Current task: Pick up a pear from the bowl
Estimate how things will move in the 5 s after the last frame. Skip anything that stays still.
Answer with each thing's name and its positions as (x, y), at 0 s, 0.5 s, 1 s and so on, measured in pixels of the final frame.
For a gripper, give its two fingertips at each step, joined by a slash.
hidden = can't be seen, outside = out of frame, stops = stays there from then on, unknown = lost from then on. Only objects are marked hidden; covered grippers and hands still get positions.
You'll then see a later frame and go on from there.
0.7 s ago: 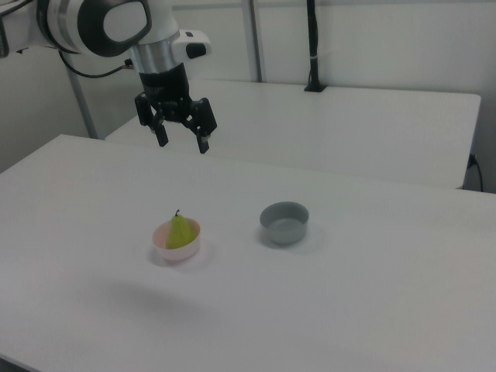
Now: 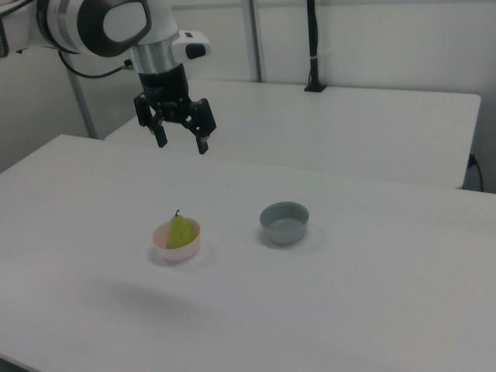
green pear: (180, 234) (180, 234) (180, 234) (180, 234) (180, 234) (180, 234) (178, 226) (173, 202) (180, 185) (195, 175) (217, 208)
gripper: (203, 152)/(166, 146) (200, 158)/(156, 158) (191, 181)/(148, 183) (193, 205)/(155, 206) (192, 225)/(157, 225) (188, 232)/(168, 232) (189, 227)/(169, 228) (183, 203)/(162, 202) (182, 175)/(159, 174) (207, 171)/(184, 169) (230, 201)/(202, 199)

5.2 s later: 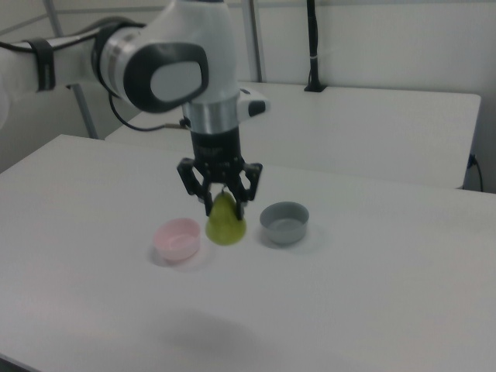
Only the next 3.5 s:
green pear: (226, 220) (250, 258) (267, 282) (272, 288) (278, 294) stops
gripper: (239, 215)/(211, 212) (268, 260)/(242, 257) (285, 287)/(261, 283) (291, 293)/(268, 289) (297, 283)/(256, 275) (271, 229)/(231, 218) (217, 181)/(180, 169) (176, 152)/(139, 143)

